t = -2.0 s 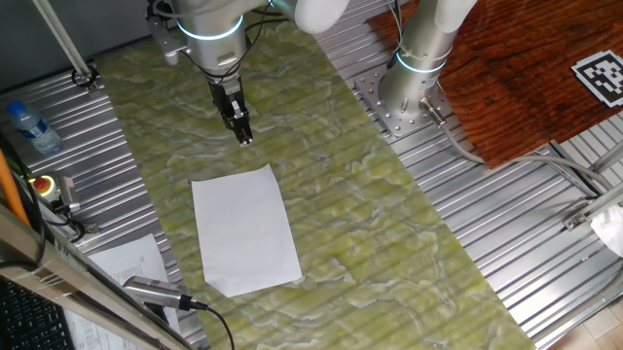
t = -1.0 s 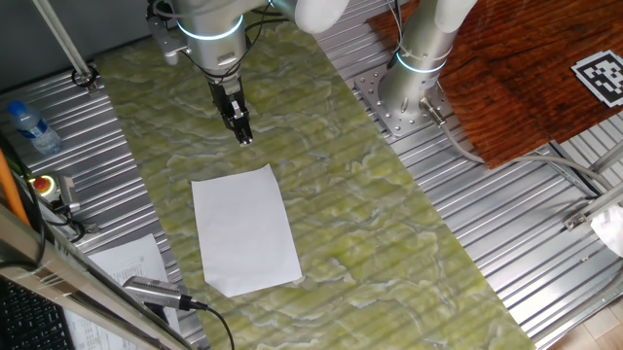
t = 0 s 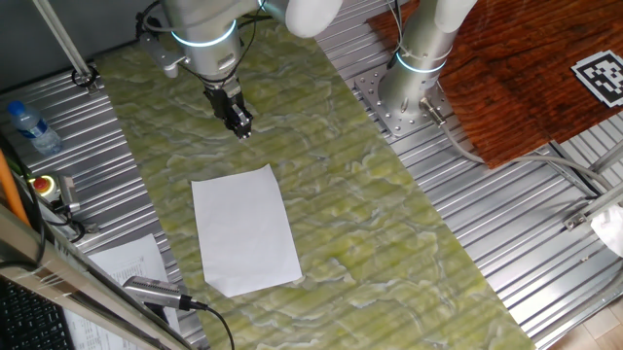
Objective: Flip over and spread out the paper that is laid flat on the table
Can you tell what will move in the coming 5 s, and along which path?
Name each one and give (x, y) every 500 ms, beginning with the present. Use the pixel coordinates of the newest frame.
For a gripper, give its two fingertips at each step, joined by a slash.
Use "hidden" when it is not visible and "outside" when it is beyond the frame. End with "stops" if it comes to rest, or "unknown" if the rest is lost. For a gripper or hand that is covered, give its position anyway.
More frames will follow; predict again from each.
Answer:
gripper: (242, 138)/(228, 123) (239, 136)/(235, 132) (247, 152)/(247, 152) (247, 164)/(247, 164) (245, 173)/(245, 173) (245, 173)/(245, 173) (246, 173)/(246, 173) (264, 179)/(264, 179) (272, 197)/(272, 197) (271, 200)/(271, 200) (268, 202)/(268, 202)

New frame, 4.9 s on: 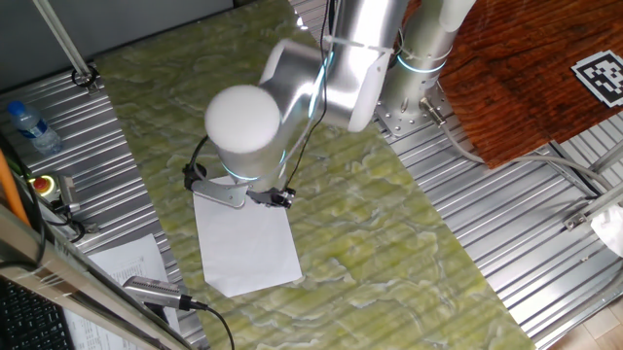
gripper: (268, 202)/(268, 202) (254, 219)/(254, 219) (244, 234)/(244, 234) (244, 233)/(244, 233) (234, 247)/(231, 248) (236, 248)/(226, 249) (234, 250)/(225, 251) (234, 253)/(225, 254) (228, 266)/(219, 267) (223, 277)/(214, 278) (221, 283)/(212, 285)

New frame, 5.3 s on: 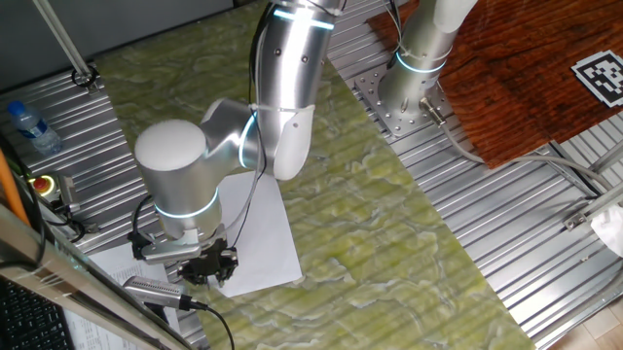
white sheet of paper: (244, 229) (245, 229) (245, 229) (251, 228) (255, 225) (256, 217) (256, 210) (256, 207) (257, 205) (254, 205) (242, 207)
gripper: (221, 283)/(213, 285) (225, 286)/(216, 288) (221, 289)/(221, 289) (219, 288)/(219, 288) (222, 276)/(222, 276) (218, 266)/(218, 266) (203, 231)/(203, 231) (207, 219)/(207, 219) (209, 216)/(209, 216) (211, 216)/(211, 216) (201, 197)/(201, 197)

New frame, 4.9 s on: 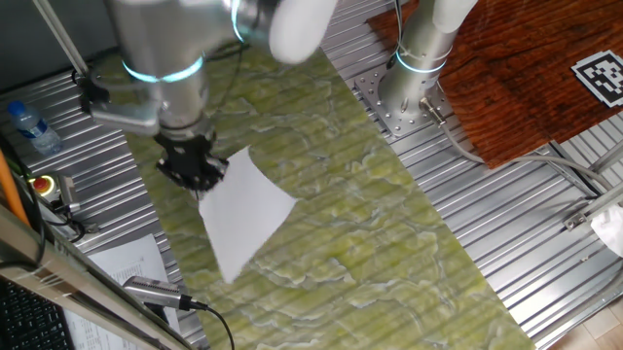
white sheet of paper: (243, 209) (235, 197) (220, 181) (215, 179) (224, 185) (233, 195) (236, 197) (238, 197) (238, 196) (236, 190) (229, 180)
gripper: (202, 199)/(202, 199) (193, 177)/(193, 177) (190, 155)/(190, 155) (193, 159)/(193, 159) (203, 168)/(203, 168) (214, 176)/(214, 176) (215, 177)/(215, 177) (218, 176)/(218, 176) (219, 176)/(219, 176) (216, 168)/(216, 168) (188, 153)/(188, 153)

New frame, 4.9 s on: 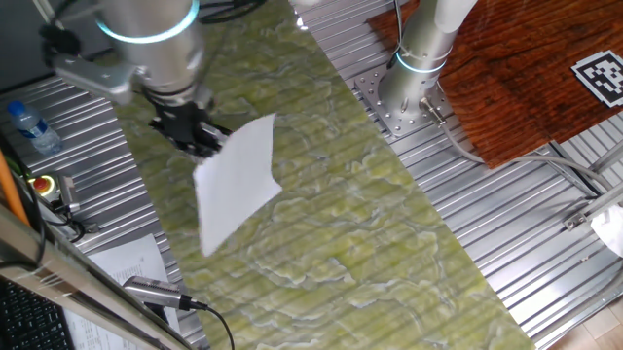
white sheet of paper: (236, 181) (204, 175) (192, 181) (209, 199) (234, 204) (259, 209) (260, 212) (264, 214) (265, 215) (266, 216) (275, 215)
gripper: (199, 156)/(199, 156) (164, 147)/(164, 147) (169, 157)/(169, 157) (188, 180)/(188, 180) (224, 205)/(224, 205) (256, 217)/(256, 217) (263, 220)/(263, 220) (264, 223)/(264, 223) (268, 223)/(268, 223) (269, 221)/(269, 221) (279, 226)/(279, 226)

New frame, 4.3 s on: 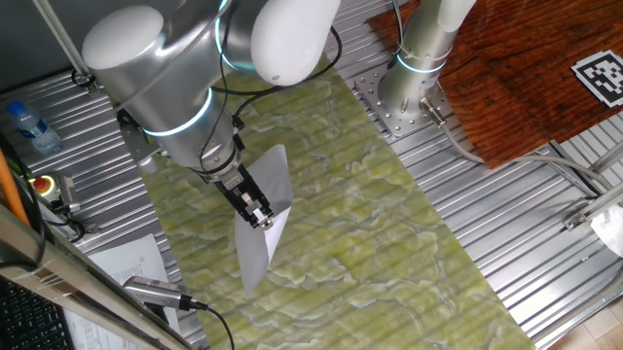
white sheet of paper: (263, 216) (272, 216) (280, 215) (289, 215) (259, 242) (230, 269) stops
gripper: (268, 223)/(268, 223) (269, 224)/(269, 224) (300, 229)/(300, 229) (305, 229)/(305, 229) (305, 234)/(302, 230) (308, 238)/(298, 225) (308, 237)/(297, 224) (286, 220)/(283, 217) (255, 190)/(255, 190) (255, 199)/(255, 199) (256, 199)/(256, 199)

